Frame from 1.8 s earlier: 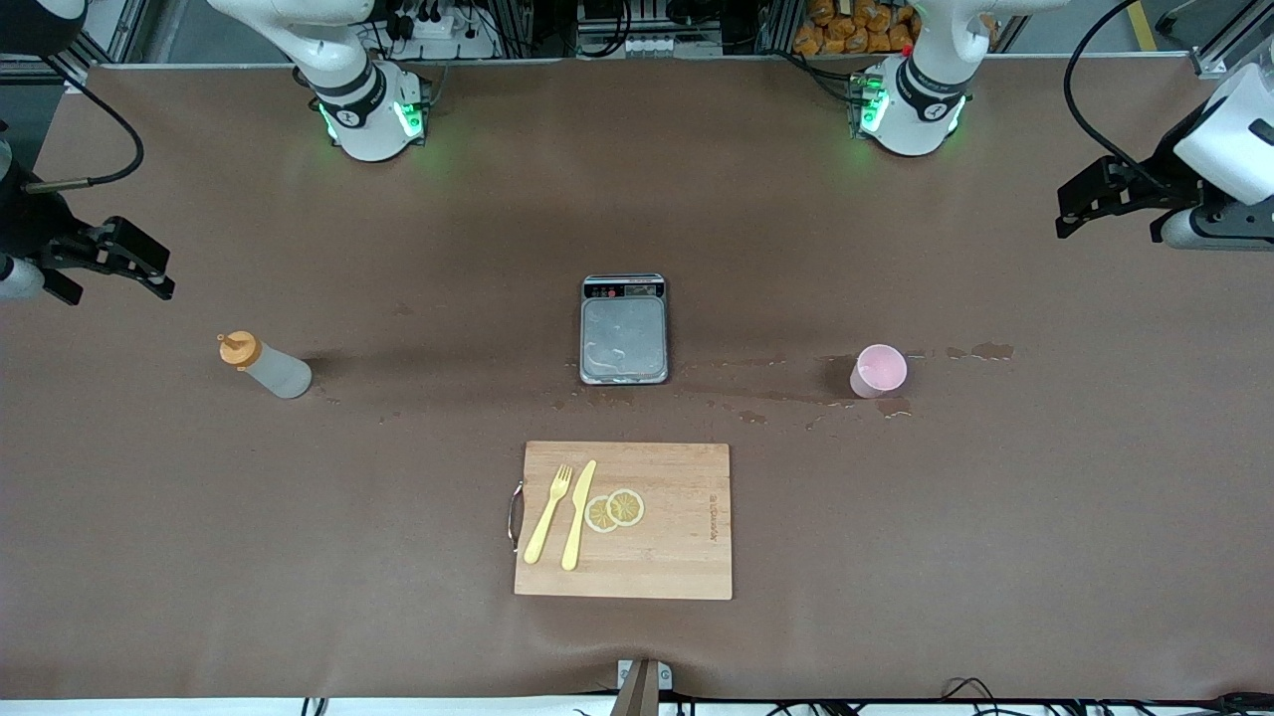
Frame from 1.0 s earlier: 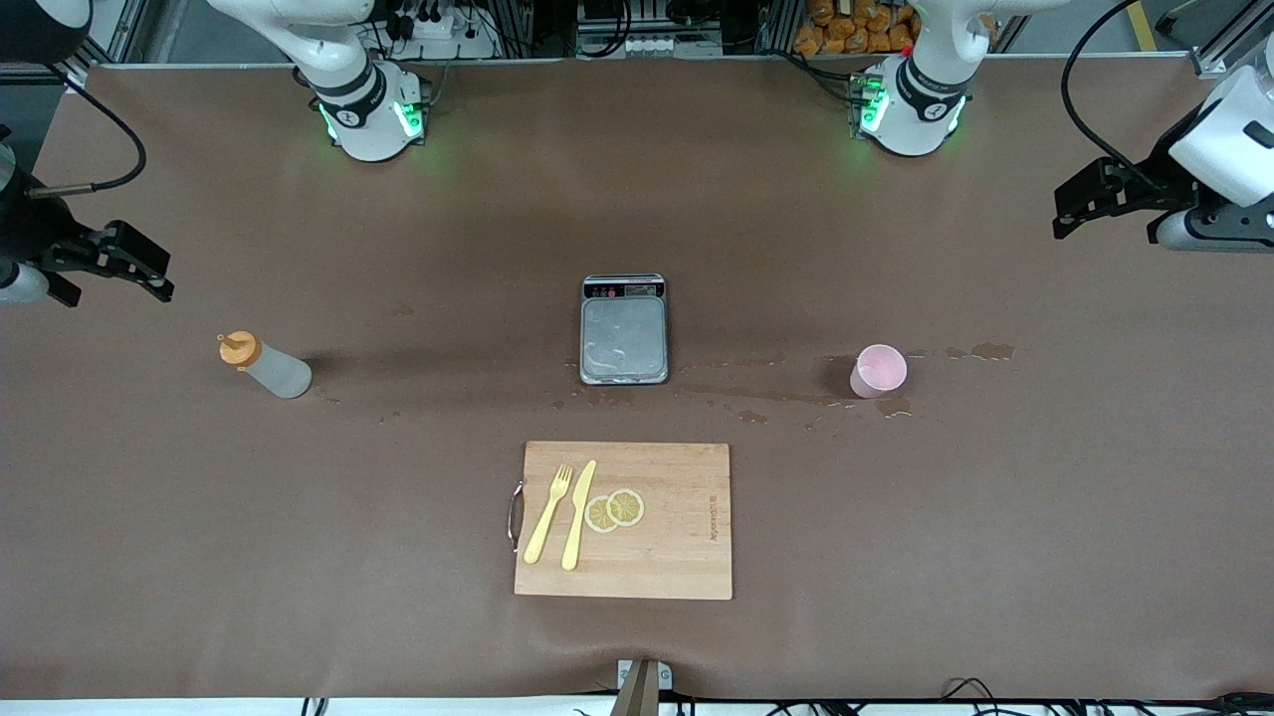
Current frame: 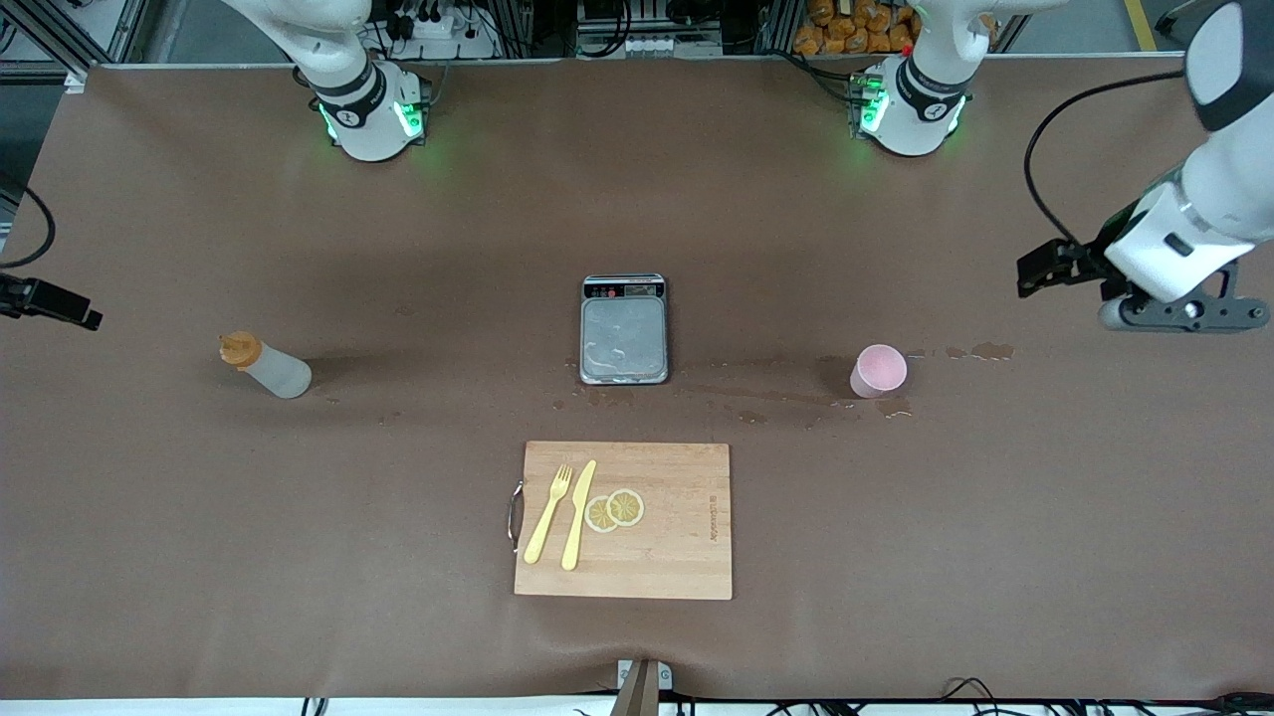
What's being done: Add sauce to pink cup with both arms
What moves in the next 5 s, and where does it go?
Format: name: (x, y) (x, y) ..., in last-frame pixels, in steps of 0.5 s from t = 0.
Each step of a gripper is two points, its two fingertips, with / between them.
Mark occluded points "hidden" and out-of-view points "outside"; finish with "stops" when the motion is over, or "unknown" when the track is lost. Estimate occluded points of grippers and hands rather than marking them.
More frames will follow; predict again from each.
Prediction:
pink cup: (878, 372) (878, 372) (878, 372) (878, 372) (878, 372) (878, 372) (877, 372) (870, 372) (870, 388) (880, 400) (786, 367)
robot's left gripper: (1023, 291)/(1099, 293) (980, 331)/(1049, 334) (954, 361)/(1017, 364) (914, 387)/(972, 390) (890, 394)/(942, 393) (876, 370)/(926, 367) (871, 369)/(917, 365) (878, 367)/(890, 366) (888, 386)/(890, 386) (899, 397)/(901, 397) (812, 365)/(814, 364)
robot's right gripper: (23, 311)/(95, 322) (21, 315)/(83, 332) (62, 299)/(106, 331) (115, 296)/(144, 337) (137, 296)/(159, 342) (172, 295)/(183, 344) (191, 310)/(188, 359) (207, 320)/(201, 369) (223, 327)/(215, 376) (234, 338)/(225, 387) (254, 348)/(248, 397)

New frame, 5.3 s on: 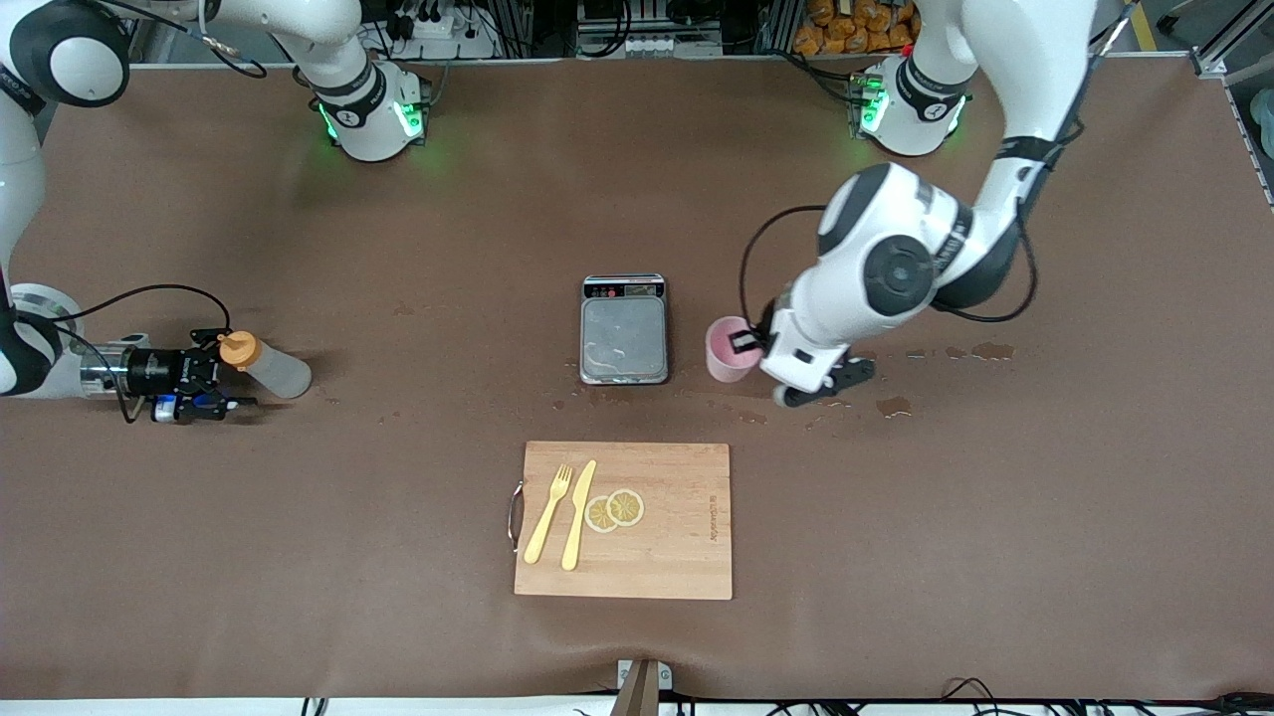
pink cup: (733, 348) (667, 330) (627, 318) (623, 322) stops
sauce bottle with orange cap: (269, 366) (269, 366) (269, 368) (271, 374) (274, 379) (263, 382) (257, 383) (275, 377) (318, 370) (377, 363) (431, 351)
robot's left gripper: (748, 340)/(750, 339) (686, 321)/(688, 321) (647, 314)/(649, 313) (636, 317)/(638, 317) (628, 322)/(644, 318) (605, 334)/(657, 322) (678, 343)/(737, 328) (802, 367)/(868, 358) (918, 341)/(989, 342) (1009, 292)/(1088, 301) (1019, 260)/(1102, 265)
robot's right gripper: (262, 350)/(256, 399) (273, 351)/(270, 400) (280, 354)/(278, 395) (286, 360)/(285, 388) (288, 367)/(288, 392) (277, 370)/(277, 396) (268, 370)/(270, 398) (275, 366)/(281, 396) (319, 355)/(325, 388) (376, 346)/(380, 378) (417, 331)/(419, 363)

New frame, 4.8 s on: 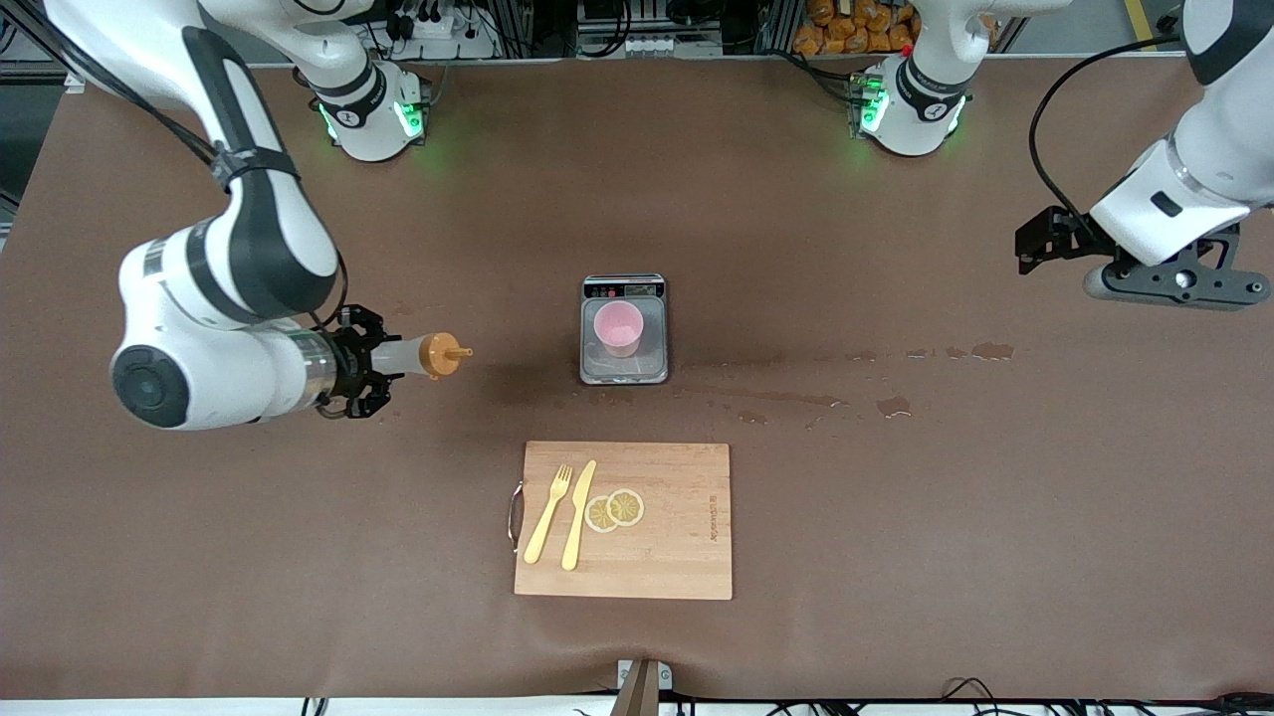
sauce bottle with orange cap: (410, 356) (459, 343) (489, 338) (494, 329) hidden hidden hidden hidden (422, 352) (309, 370) (287, 378)
robot's right gripper: (395, 339)/(398, 372) (445, 321)/(446, 353) (459, 320)/(459, 351) (469, 316)/(468, 346) (455, 289)/(452, 318) (453, 287)/(450, 313) (454, 290)/(451, 315) (439, 303)/(437, 329) (401, 334)/(404, 361) (318, 355)/(326, 382) (295, 364)/(302, 388)

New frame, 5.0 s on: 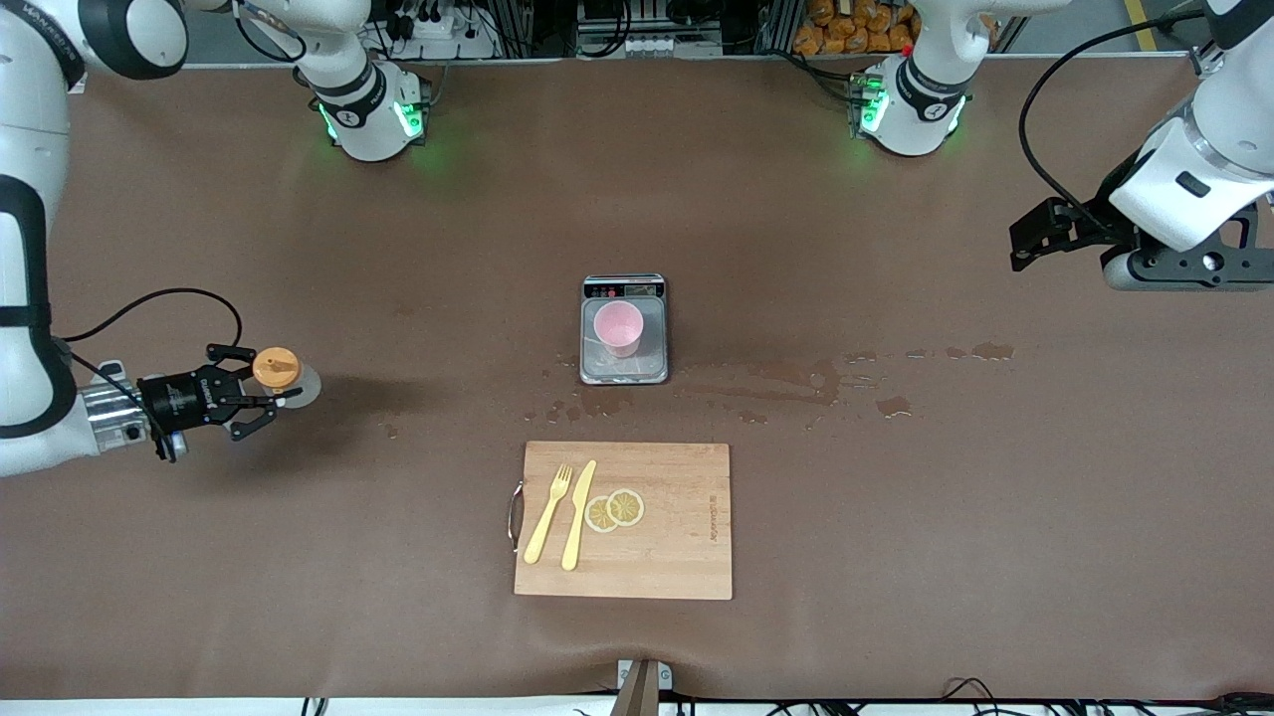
robot's right gripper: (295, 364)/(302, 388) (271, 357)/(278, 382) (285, 354)/(291, 377) (280, 351)/(287, 382) (241, 358)/(249, 405) (183, 360)/(188, 409) (177, 361)/(192, 407) (222, 340)/(261, 376) (271, 335)/(330, 360) (197, 332)/(266, 341) (212, 314)/(280, 313)

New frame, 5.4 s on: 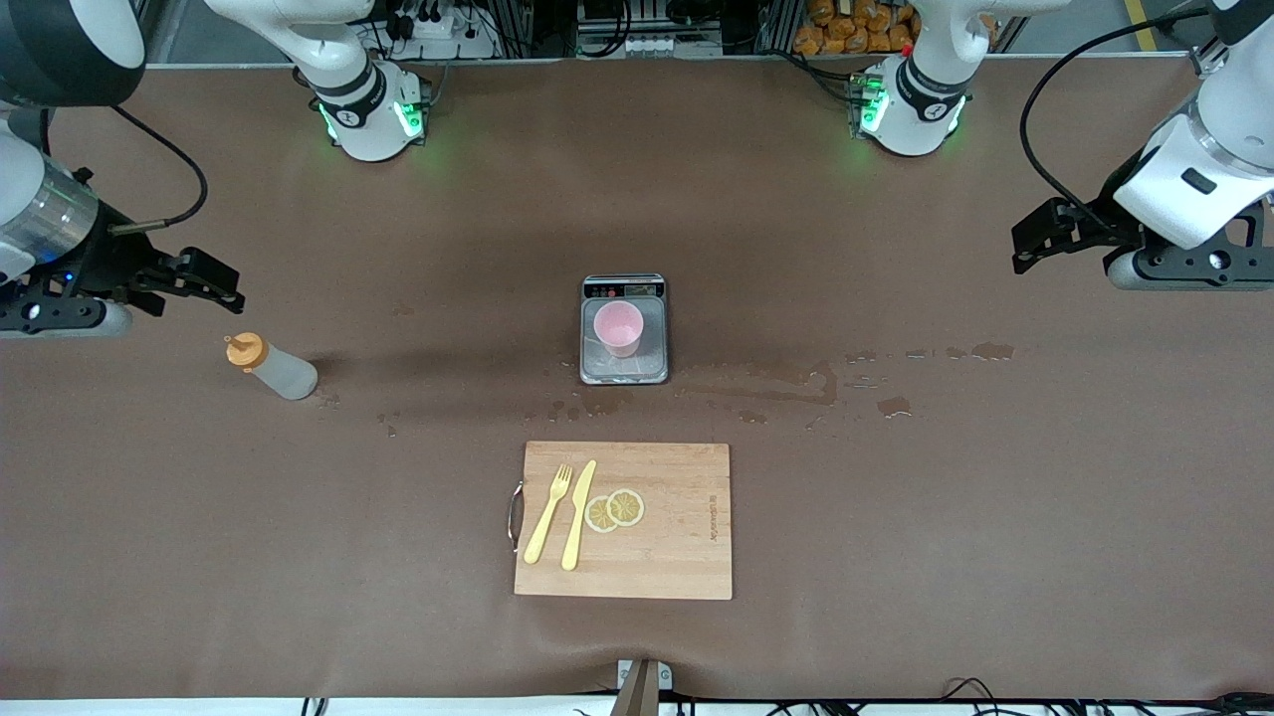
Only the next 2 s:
robot's right gripper: (168, 308)/(241, 305) (156, 320)/(234, 314) (144, 326)/(225, 316) (132, 328)/(215, 318) (124, 328)/(207, 318)

